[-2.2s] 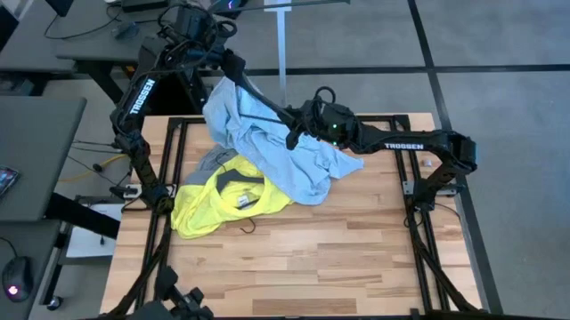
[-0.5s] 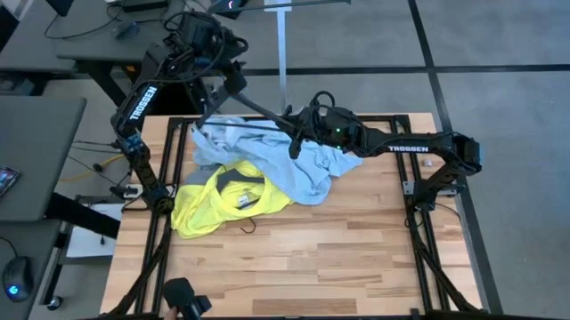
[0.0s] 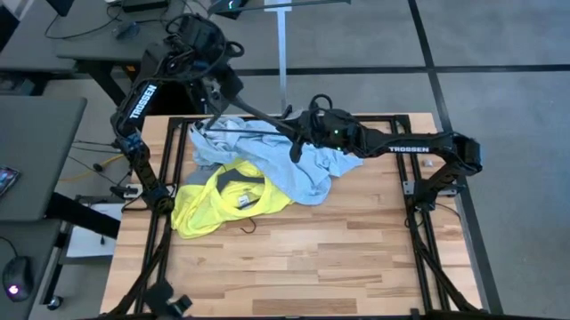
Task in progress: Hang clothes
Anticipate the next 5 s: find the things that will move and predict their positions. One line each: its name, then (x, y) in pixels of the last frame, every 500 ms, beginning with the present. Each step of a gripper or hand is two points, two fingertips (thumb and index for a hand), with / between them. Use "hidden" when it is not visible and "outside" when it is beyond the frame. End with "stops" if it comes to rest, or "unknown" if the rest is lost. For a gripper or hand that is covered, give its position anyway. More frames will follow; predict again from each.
light blue shirt: (279, 156) (272, 156) (270, 162) (269, 167) (269, 167) (269, 167) (269, 167) (269, 167) (269, 164) stops
black hanger: (248, 115) (269, 145) (275, 154) (279, 160) stops
neon yellow shirt: (226, 198) (226, 198) (224, 211) (223, 222) stops
human hand: outside outside outside outside outside outside outside outside outside (522, 26)/(516, 33) (523, 62)/(516, 68)
robot's left gripper: (229, 68)/(234, 74) (248, 98)/(253, 103) (256, 120)/(260, 126) (256, 111)/(260, 117) (225, 103)/(231, 107) (194, 126)/(201, 130) (192, 139)/(199, 143) (196, 149)/(199, 151) (209, 116)/(209, 116) (236, 107)/(236, 107) (242, 111)/(243, 111)
robot's right gripper: (278, 124)/(280, 119) (311, 148)/(312, 146) (325, 184)/(326, 182) (339, 185)/(339, 182) (326, 146)/(328, 143) (311, 141)/(315, 135) (309, 140)/(313, 134) (310, 143)/(314, 137) (312, 125)/(317, 118) (290, 121)/(294, 113) (259, 121)/(266, 112)

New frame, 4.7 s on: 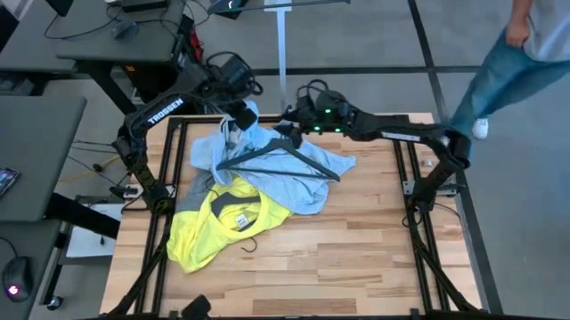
human hand: (527, 40)/(520, 47) (519, 81)/(513, 87) (523, 115)/(516, 122) outside outside outside outside outside outside outside outside
robot's left gripper: (241, 110)/(241, 110) (242, 111)/(242, 111) (242, 111)/(242, 112) (238, 114)/(238, 115) (251, 114)/(252, 114) (241, 104)/(246, 111) (244, 122)/(249, 126) (249, 134)/(254, 139) (251, 130)/(256, 134) (250, 129)/(250, 129) (241, 116)/(242, 117)
robot's right gripper: (274, 126)/(279, 116) (250, 121)/(257, 114) (238, 127)/(244, 120) (250, 117)/(250, 117) (286, 120)/(286, 120) (295, 125)/(295, 125) (297, 126)/(297, 126) (297, 126)/(297, 126) (296, 125)/(296, 125) (299, 125)/(299, 125) (303, 121)/(303, 121)

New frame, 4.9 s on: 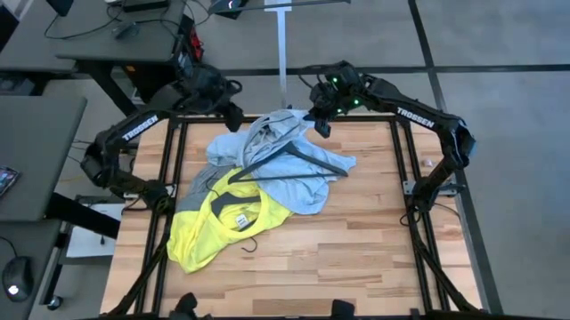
black hanger: (288, 162) (288, 162) (288, 163) (289, 164) (289, 164) (289, 164) (288, 165) (283, 172) (303, 156) (338, 124) (329, 126)
robot's left gripper: (241, 110)/(241, 111) (251, 129)/(254, 131) (262, 139)/(263, 140) (239, 107)/(239, 107) (240, 109)/(240, 109) (240, 109)/(240, 109) (239, 115)/(239, 115) (239, 115)/(239, 115) (239, 117)/(239, 117) (240, 116)/(240, 116) (242, 113)/(242, 113)
robot's right gripper: (304, 119)/(304, 119) (301, 125)/(301, 125) (301, 124)/(301, 124) (307, 118)/(307, 118) (312, 124)/(314, 119) (321, 147)/(325, 140) (312, 171)/(316, 166) (301, 183)/(301, 180) (322, 166)/(322, 165) (365, 138)/(365, 136) (377, 138)/(377, 136)

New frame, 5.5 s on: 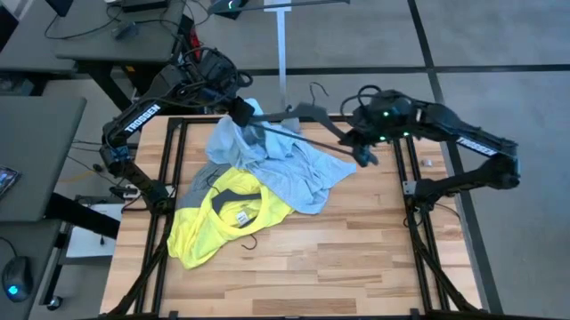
light blue shirt: (281, 159) (277, 155) (275, 149) (271, 142) (270, 139) (266, 145) (268, 144) (266, 145) (261, 149) stops
black hanger: (308, 128) (280, 125) (261, 119) (255, 108) (252, 102) (246, 103) (253, 97) (255, 99) (255, 107) (262, 103) (264, 94)
robot's left gripper: (247, 110)/(247, 110) (261, 109)/(261, 109) (269, 98)/(269, 98) (260, 74)/(263, 79) (249, 55)/(253, 65) (230, 51)/(235, 62) (216, 77)/(220, 87) (216, 77)/(219, 88) (235, 96)/(236, 104) (237, 100)/(238, 102) (244, 96)/(244, 98)
robot's right gripper: (339, 141)/(340, 139) (304, 140)/(305, 138) (276, 136)/(277, 134) (274, 125)/(274, 124) (275, 121)/(276, 119) (275, 118)/(276, 116) (281, 111)/(282, 109) (284, 114)/(284, 112) (281, 121)/(282, 119) (299, 120)/(300, 116) (321, 117)/(323, 112)

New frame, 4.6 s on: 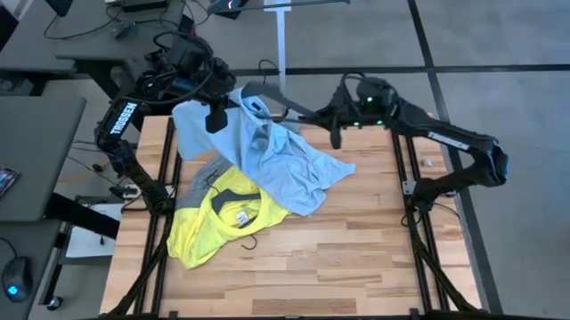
light blue shirt: (263, 150) (262, 147) (260, 144) (260, 141) (264, 136) (266, 134) (264, 134) (265, 134) (265, 133) (264, 130) (270, 131)
black hanger: (264, 101) (264, 92) (264, 83) (262, 76) (271, 61) (276, 55) (270, 61) (269, 69) (268, 76) (269, 75) (275, 73)
robot's left gripper: (239, 98)/(239, 101) (244, 93)/(244, 96) (241, 84)/(241, 86) (239, 85)/(240, 86) (244, 70)/(245, 72) (250, 64)/(251, 66) (245, 66)/(245, 68) (243, 75)/(244, 77) (236, 80)/(237, 82) (234, 75)/(235, 76) (249, 65)/(250, 66)
robot's right gripper: (310, 118)/(311, 115) (316, 117)/(319, 111) (322, 102)/(326, 86) (344, 99)/(352, 87) (303, 127)/(309, 117) (275, 114)/(286, 105) (303, 100)/(304, 99) (326, 84)/(326, 83) (333, 79)/(333, 79) (329, 71)/(329, 71) (312, 85)/(312, 85)

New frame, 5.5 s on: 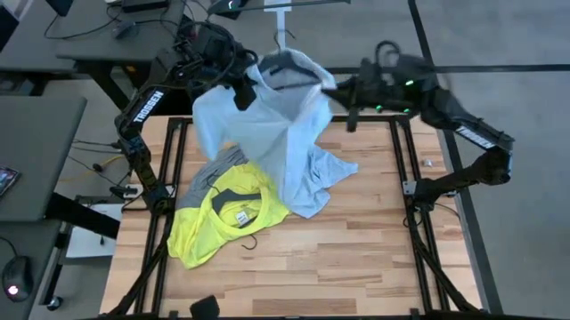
light blue shirt: (275, 132) (282, 125) (283, 131) (284, 139) (285, 140) (286, 160) (296, 178) (295, 179) stops
black hanger: (282, 71) (284, 61) (287, 77) (291, 91) (291, 92) (296, 121) (299, 156) (289, 163) (284, 162) (279, 163) (275, 164)
robot's left gripper: (257, 81)/(258, 82) (263, 73)/(264, 74) (263, 82)/(263, 83) (269, 98)/(270, 99) (269, 101)/(269, 103) (271, 129)/(271, 131) (284, 167)/(285, 168) (265, 175)/(267, 178) (259, 167)/(261, 171) (243, 172)/(244, 178) (246, 152)/(248, 158)
robot's right gripper: (320, 92)/(320, 92) (326, 137)/(326, 135) (344, 97)/(348, 84) (331, 117)/(331, 104) (330, 114)/(330, 106) (352, 111)/(352, 104) (356, 158)/(355, 152) (347, 167)/(346, 161) (329, 160)/(329, 156) (323, 158)/(323, 154) (313, 157)/(314, 152)

